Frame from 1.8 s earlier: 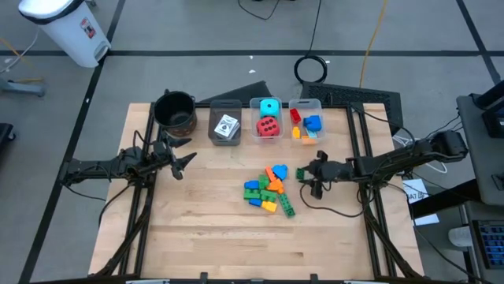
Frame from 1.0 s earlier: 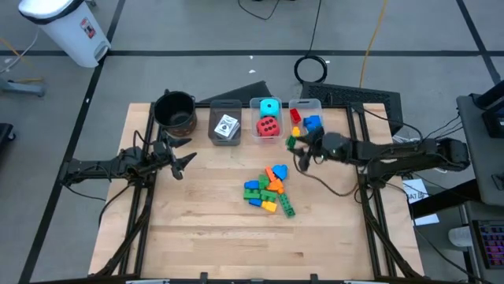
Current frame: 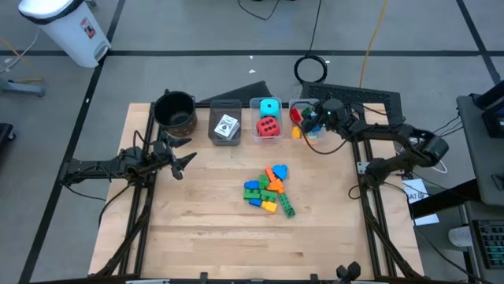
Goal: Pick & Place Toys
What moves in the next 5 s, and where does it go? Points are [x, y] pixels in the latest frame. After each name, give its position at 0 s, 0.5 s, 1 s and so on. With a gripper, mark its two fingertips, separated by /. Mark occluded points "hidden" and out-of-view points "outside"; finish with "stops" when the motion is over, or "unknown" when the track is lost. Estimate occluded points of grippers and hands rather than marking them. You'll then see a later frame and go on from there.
light blue toy block: [280, 171] [280, 171] [280, 171] [280, 171] [284, 171] [287, 171] [290, 171] [291, 171] [291, 173] [291, 171] [291, 162]
robot's right gripper: [303, 113]/[311, 108] [291, 121]/[299, 111] [277, 170]/[281, 155] [276, 173]/[280, 159] [280, 175]/[282, 164] [283, 171]/[285, 162] [289, 172]/[290, 165] [292, 177]/[296, 161] [288, 178]/[292, 162] [288, 177]/[290, 166] [288, 171]/[289, 161]

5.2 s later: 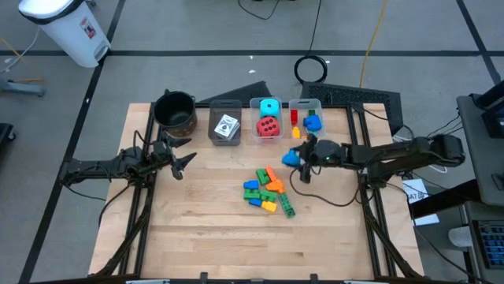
light blue toy block: [291, 159] [299, 125] [303, 115] stops
small green toy block: [289, 212] [289, 212] [289, 212] [289, 212] [289, 212] [289, 212] [290, 210] [296, 200] [302, 192] stops
green rectangular toy block: [284, 201] [284, 201] [284, 201] [284, 201] [284, 201] [284, 201] [286, 199] [290, 189] [294, 181] stops
robot's right gripper: [287, 161]/[290, 150] [294, 123]/[302, 115] [299, 111]/[309, 106] [297, 112]/[308, 105] [279, 144]/[283, 132] [290, 212]/[285, 197] [287, 211]/[283, 196] [296, 198]/[295, 183] [301, 192]/[302, 177] [303, 197]/[302, 185] [301, 196]/[301, 188]

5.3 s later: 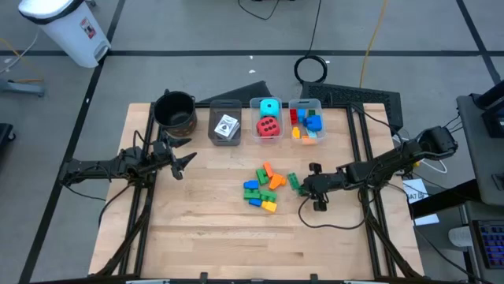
small green toy block: [303, 192] [290, 159] [290, 128] [303, 124] stops
green rectangular toy block: [293, 181] [293, 181] [293, 181] [293, 181] [293, 181] [293, 181] [293, 181] [294, 180] [296, 176] [298, 173] [299, 170]
robot's right gripper: [301, 193]/[300, 188] [287, 176]/[288, 171] [292, 125]/[294, 122] [303, 126]/[306, 123] [302, 128]/[306, 124] [292, 131]/[298, 123] [286, 186]/[286, 175] [296, 189]/[296, 180] [296, 173]/[299, 162] [298, 170]/[305, 158] [297, 174]/[301, 164]

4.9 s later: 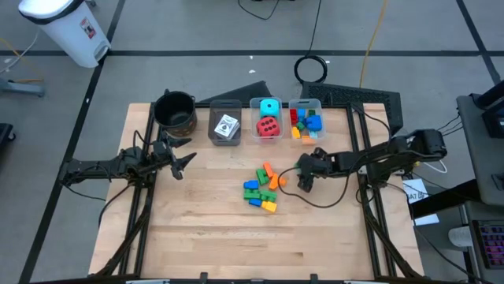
green rectangular toy block: [299, 170] [298, 170] [297, 170] [294, 169] [291, 162] [295, 138] [302, 117] [308, 109] [310, 107] [309, 108] [308, 110]
robot's right gripper: [297, 174]/[302, 164] [297, 174]/[298, 169] [295, 173]/[296, 168] [292, 170]/[293, 166] [289, 165]/[290, 160] [289, 138]/[291, 134] [301, 117]/[305, 114] [305, 110]/[309, 107] [308, 106]/[314, 102] [297, 115]/[306, 108] [279, 165]/[281, 153]

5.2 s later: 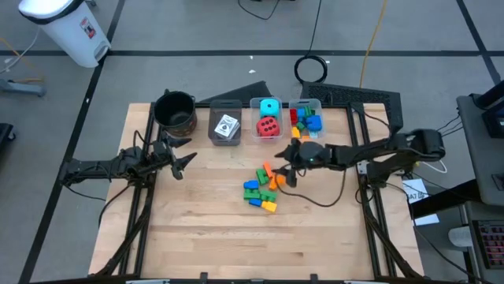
robot's right gripper: [273, 168]/[275, 156] [274, 183]/[274, 171] [281, 190]/[280, 177] [276, 185]/[275, 173] [274, 187]/[273, 175] [269, 188]/[268, 176] [271, 193]/[269, 185] [271, 193]/[269, 185] [271, 194]/[268, 184] [272, 193]/[269, 185] [270, 185]/[269, 180]

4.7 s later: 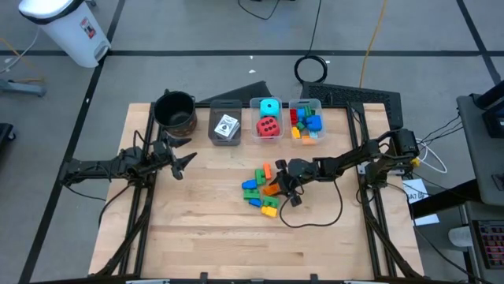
large orange toy block: [271, 189] [275, 161] [292, 123] [299, 121] [303, 122] [307, 122] [306, 126] [303, 127] stops
robot's right gripper: [271, 192]/[269, 185] [271, 168]/[271, 162] [291, 119]/[294, 116] [296, 121]/[300, 118] [302, 119]/[306, 116] [304, 124]/[307, 120] [304, 126]/[308, 121] [304, 122]/[312, 114] [284, 151]/[288, 137] [273, 180]/[272, 167] [269, 183]/[268, 173]

